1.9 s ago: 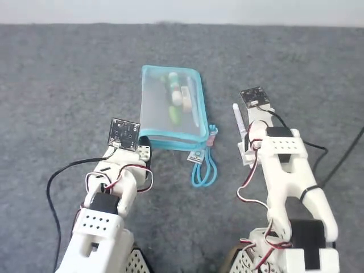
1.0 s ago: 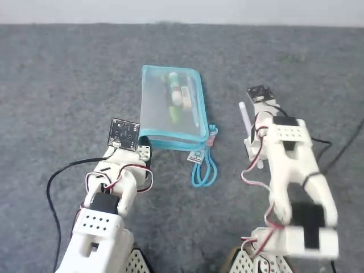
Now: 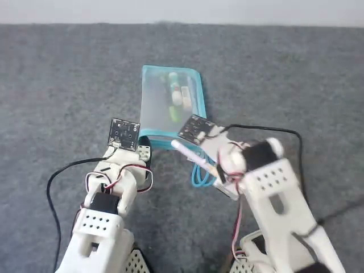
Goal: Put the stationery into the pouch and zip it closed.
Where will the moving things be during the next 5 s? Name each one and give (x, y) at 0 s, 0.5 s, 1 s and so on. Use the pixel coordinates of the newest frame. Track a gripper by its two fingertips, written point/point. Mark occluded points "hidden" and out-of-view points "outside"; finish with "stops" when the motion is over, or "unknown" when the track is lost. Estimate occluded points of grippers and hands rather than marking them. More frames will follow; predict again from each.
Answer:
blue mesh zipper pouch: (173, 108) (175, 109) (173, 108) (171, 108) (170, 108) (170, 109) (168, 108) (167, 106) (162, 104) (163, 104) (166, 106)
pale pink pen: (201, 163) (191, 133) (168, 109) (165, 107) (164, 108) (164, 108) (162, 107) (160, 106) (154, 105) (156, 105) (159, 106)
right gripper: (200, 165)/(205, 160) (188, 135)/(194, 131) (166, 114)/(175, 109) (172, 116)/(188, 106) (205, 143)/(219, 135) (209, 157)/(222, 151) (197, 155)/(211, 146) (183, 150)/(200, 135) (175, 141)/(193, 127) (182, 146)/(196, 129) (185, 156)/(198, 133)

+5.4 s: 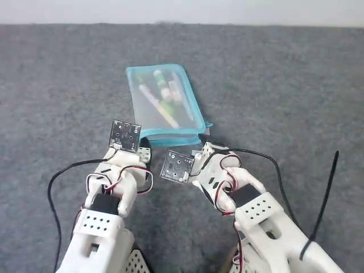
blue mesh zipper pouch: (166, 106) (164, 105) (156, 102) (153, 102) (157, 105) (161, 107) (156, 98) (152, 93) (144, 94) (141, 97) (146, 118)
pale pink pen: (159, 106) (158, 107) (150, 102) (148, 103) (152, 108) (156, 113) (155, 110) (142, 107) (135, 107) (134, 109) (139, 115)
left gripper: (142, 136)/(146, 137) (142, 137)/(146, 137) (142, 136)/(146, 137) (137, 127)/(141, 127) (129, 112)/(133, 113) (121, 98)/(126, 98) (113, 73)/(117, 73) (107, 68)/(111, 68) (98, 70)/(102, 71) (96, 75)/(101, 75) (108, 110)/(112, 111)
right gripper: (185, 159)/(198, 134) (180, 148)/(193, 127) (179, 133)/(187, 122) (181, 119)/(186, 114) (183, 112)/(188, 108) (186, 104)/(190, 101) (181, 88)/(185, 85) (182, 92)/(186, 89) (192, 86)/(196, 84) (198, 94)/(202, 91) (209, 114)/(213, 111)

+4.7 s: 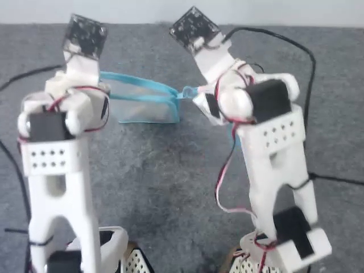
blue mesh zipper pouch: (142, 98) (148, 130) (166, 113) (170, 115) (166, 115) (166, 115) (166, 115) (169, 114) (176, 115) (181, 116) (179, 117)
pale pink pen: (134, 109) (142, 118) (159, 104) (166, 104) (162, 104) (162, 104) (162, 104) (164, 103) (169, 104) (175, 105) (174, 104)
left gripper: (97, 79)/(102, 80) (115, 131)/(119, 132) (134, 126)/(138, 127) (138, 127)/(142, 128) (129, 126)/(133, 126) (129, 126)/(133, 126) (129, 126)/(133, 127) (136, 128)/(140, 129) (143, 130)/(147, 131) stops
right gripper: (204, 93)/(208, 90) (213, 127)/(217, 125) (218, 151)/(222, 147) (206, 156)/(216, 148) (202, 163)/(223, 141) (192, 155)/(212, 135) (192, 149)/(203, 138) (199, 147)/(203, 143) (191, 157)/(195, 153) (181, 170)/(189, 163) (197, 171)/(213, 158)

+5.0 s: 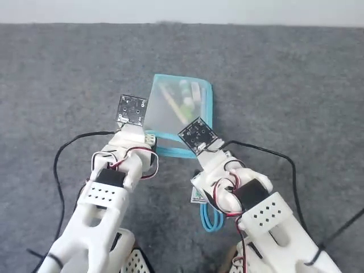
blue mesh zipper pouch: (179, 117) (179, 117) (179, 117) (186, 116) (186, 119) (185, 120) (185, 120) (185, 120) (185, 118) (185, 113) (190, 98)
pale pink pen: (174, 104) (174, 104) (174, 104) (179, 106) (180, 107) (180, 107) (180, 107) (180, 107) (180, 106) (180, 102) (183, 86)
left gripper: (146, 131)/(150, 132) (146, 131)/(150, 132) (146, 131)/(150, 132) (144, 130)/(148, 130) (144, 130)/(148, 131) (144, 130)/(148, 131) (144, 130)/(148, 131) (144, 130)/(148, 131) (144, 130)/(148, 131) (142, 128)/(149, 128) (138, 120)/(157, 122)
right gripper: (197, 171)/(213, 158) (200, 164)/(211, 156) (204, 158)/(209, 154) (177, 153)/(181, 149) (171, 170)/(184, 146) (177, 177)/(200, 144) (191, 170)/(220, 137) (190, 162)/(216, 128) (190, 154)/(209, 132) (197, 144)/(202, 140) (211, 132)/(215, 129)

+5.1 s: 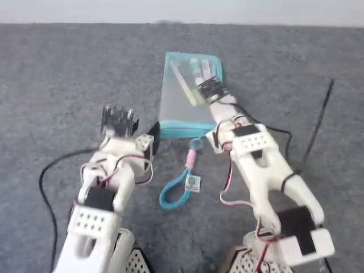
blue mesh zipper pouch: (191, 95) (191, 95) (191, 95) (191, 95) (191, 95) (191, 95) (191, 94) (190, 102) (187, 111) (187, 118) (185, 121)
pale pink pen: (183, 83) (182, 82) (182, 82) (182, 82) (182, 82) (182, 82) (181, 81) (182, 90) (181, 98) (181, 105) (179, 108)
left gripper: (138, 119)/(159, 121) (135, 125)/(156, 129) (139, 129)/(160, 132) (140, 129)/(160, 132) (140, 129)/(160, 132) (140, 129)/(160, 132) (140, 128)/(161, 131) (133, 128)/(158, 130) (131, 127)/(155, 132) (144, 133)/(156, 136) (149, 136)/(153, 137)
right gripper: (213, 129)/(218, 126) (214, 126)/(225, 121) (209, 134)/(227, 124) (185, 149)/(202, 138) (187, 151)/(203, 142) (188, 152)/(193, 149) (204, 138)/(208, 135) (209, 146)/(214, 142) (203, 156)/(208, 152) (199, 169)/(204, 165) (194, 174)/(203, 164)

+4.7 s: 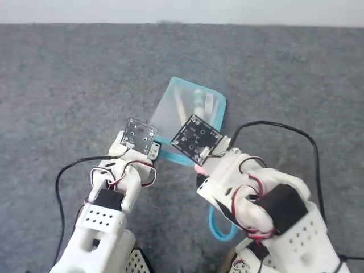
blue mesh zipper pouch: (188, 121) (183, 121) (181, 120) (183, 119) (184, 118) (187, 115) (187, 104) (187, 92) (188, 102) (184, 109) (191, 111)
pale pink pen: (181, 109) (177, 108) (176, 108) (176, 108) (177, 108) (177, 107) (184, 98) (188, 87) (190, 94) (187, 99) (190, 97)
left gripper: (152, 136)/(157, 138) (146, 135)/(150, 137) (143, 135)/(147, 136) (146, 136)/(150, 137) (149, 137)/(153, 138) (150, 137)/(154, 138) (138, 123)/(161, 128) (167, 139)/(194, 156) (169, 137)/(192, 155) (169, 143)/(177, 148) (147, 134)/(151, 136)
right gripper: (200, 175)/(205, 170) (191, 174)/(203, 159) (185, 172)/(202, 151) (185, 167)/(204, 145) (185, 163)/(206, 140) (197, 151)/(203, 146) (201, 134)/(206, 131) (197, 120)/(202, 117) (196, 138)/(200, 135) (191, 145)/(195, 141) (198, 147)/(202, 143)

